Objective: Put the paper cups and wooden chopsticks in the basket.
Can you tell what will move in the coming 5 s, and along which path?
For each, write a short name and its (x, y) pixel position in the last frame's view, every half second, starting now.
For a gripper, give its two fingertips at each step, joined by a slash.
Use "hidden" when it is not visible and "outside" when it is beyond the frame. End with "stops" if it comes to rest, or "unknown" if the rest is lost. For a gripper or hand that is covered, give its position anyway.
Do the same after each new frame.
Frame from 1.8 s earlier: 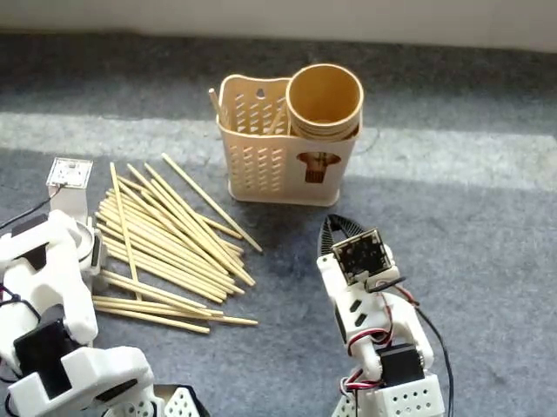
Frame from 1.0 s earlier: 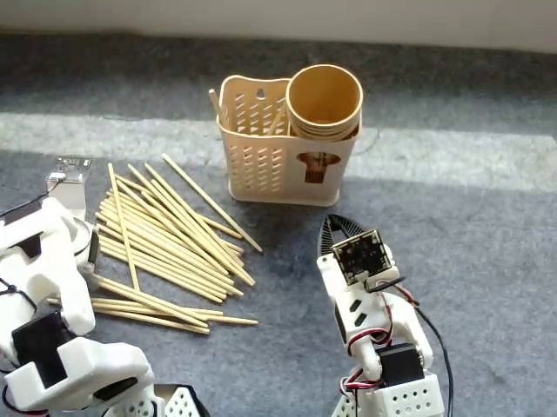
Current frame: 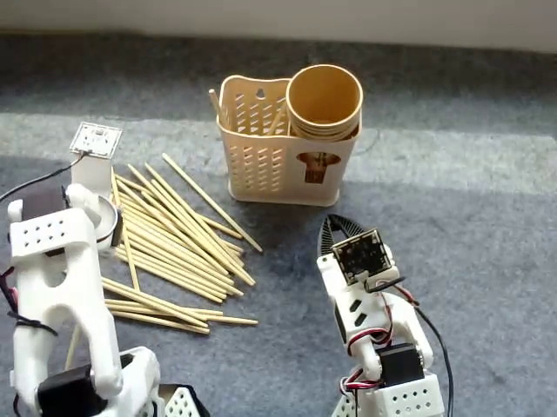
wooden chopstick: (84, 311) (97, 300) (115, 276) (139, 232) (164, 189) (163, 146) (188, 106) (217, 74) (228, 58) (231, 52) (241, 108)
left gripper: (90, 275)/(97, 275) (102, 266)/(110, 266) (117, 241)/(125, 241) (135, 197)/(145, 197) (154, 152)/(166, 153) (146, 113)/(160, 116) (171, 78)/(185, 80) (202, 40)/(215, 44) (213, 14)/(226, 16) (216, 0)/(229, 0) (225, 36)/(245, 39)

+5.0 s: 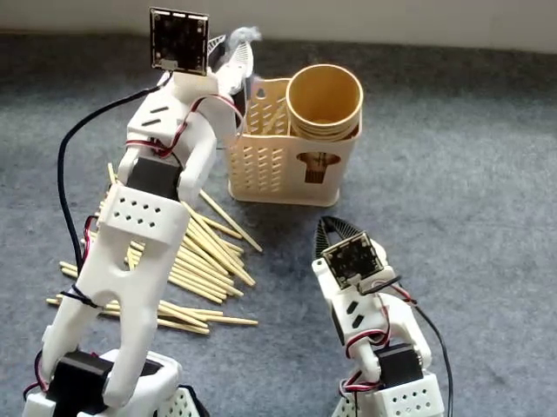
left gripper: (225, 36)/(245, 39) (222, 48)/(260, 56) (160, 79)/(184, 83) (121, 119)/(136, 120) (96, 160)/(108, 160) (83, 186)/(94, 186) (81, 203)/(91, 202) (81, 218)/(90, 217) (80, 233)/(89, 231) stops
right gripper: (320, 219)/(326, 216) (320, 219)/(326, 216) (320, 220)/(326, 217) (320, 220)/(326, 217) (320, 220)/(326, 218) (320, 220)/(326, 218) (326, 220)/(331, 218) (335, 220)/(340, 218) (344, 220)/(350, 218) (283, 208)/(289, 205) (243, 216)/(253, 209)

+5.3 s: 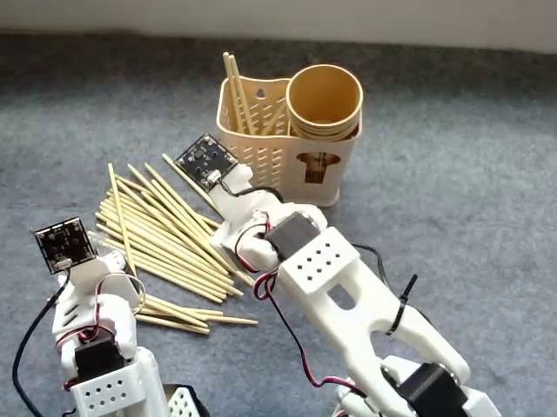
wooden chopstick: (180, 215) (180, 215) (179, 213) (180, 212) (181, 212) (183, 211) (183, 211) (185, 213) (193, 222) stops
wooden chopstick: (203, 233) (203, 233) (204, 231) (206, 232) (224, 255) (240, 279) (238, 279) (239, 280) (243, 288) (253, 299) (254, 300)
wooden chopstick: (196, 236) (196, 236) (194, 237) (205, 242) (209, 245) (211, 248) stops
right gripper: (223, 224)/(235, 214) (218, 252)/(231, 240) (213, 249)/(225, 239) (226, 252)/(233, 245) (234, 263)/(240, 257) (232, 268)/(241, 260) (216, 256)/(229, 244) (213, 258)/(226, 247) (215, 263)/(225, 254) (222, 265)/(229, 259) (223, 267)/(231, 259)

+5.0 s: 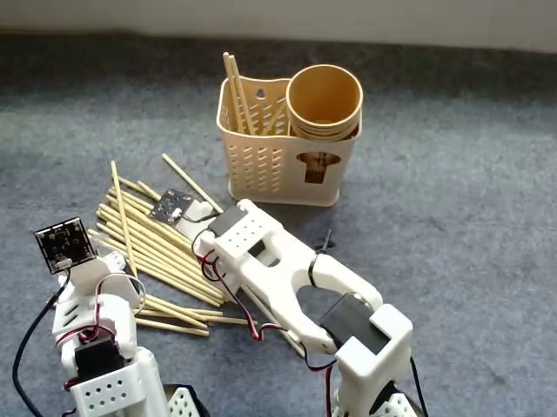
wooden chopstick: (254, 300) (254, 300) (254, 298) (254, 297) (229, 270) (219, 261) (220, 262) (222, 263) stops
right gripper: (223, 267)/(231, 259) (218, 255)/(231, 243) (223, 261)/(235, 251) (228, 268)/(238, 259) (219, 260)/(228, 253) (215, 258)/(226, 249) (220, 262)/(231, 253) (220, 261)/(229, 253) (216, 256)/(225, 248) (219, 255)/(232, 245) (227, 255)/(240, 244)

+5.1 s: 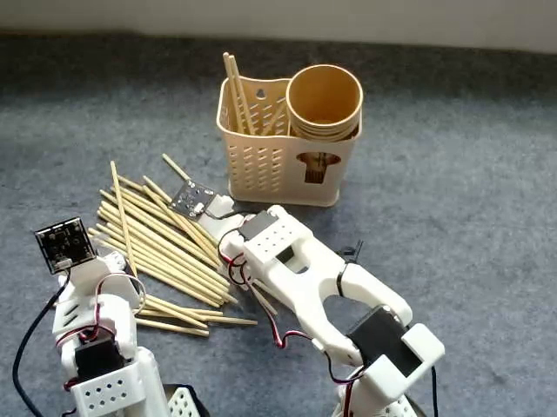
wooden chopstick: (195, 223) (200, 230) (205, 236) (209, 242) (219, 249) (219, 249) (199, 210) (243, 239) (252, 255) (252, 255) (252, 249)
wooden chopstick: (225, 264) (229, 267) (232, 269) (233, 271) (236, 274) (236, 274) (274, 308) (288, 319) stops
wooden chopstick: (211, 252) (213, 262) (215, 272) stops
right gripper: (228, 255)/(241, 244) (235, 262)/(245, 253) (242, 268)/(249, 262) (239, 273)/(251, 263) (231, 265)/(243, 254) (232, 262)/(239, 255) (241, 245)/(246, 239) (270, 265)/(276, 259) (271, 271)/(281, 262) (241, 251)/(248, 245) (241, 243)/(247, 238)

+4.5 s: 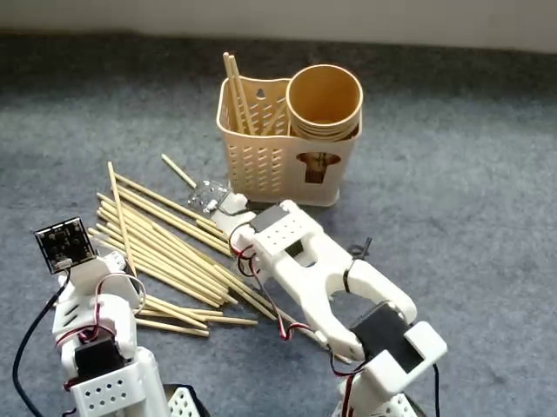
wooden chopstick: (252, 255) (252, 249) (252, 244) (227, 147) (220, 67) (268, 64) (254, 100) (241, 121) stops
right gripper: (241, 251)/(248, 245) (241, 243)/(247, 238) (240, 235)/(246, 230) (216, 140)/(226, 135) (209, 56)/(221, 52) (256, 40)/(267, 37) (257, 84)/(269, 79) (258, 112)/(275, 103) (256, 182)/(275, 167) (255, 250)/(272, 235) (244, 277)/(260, 263)

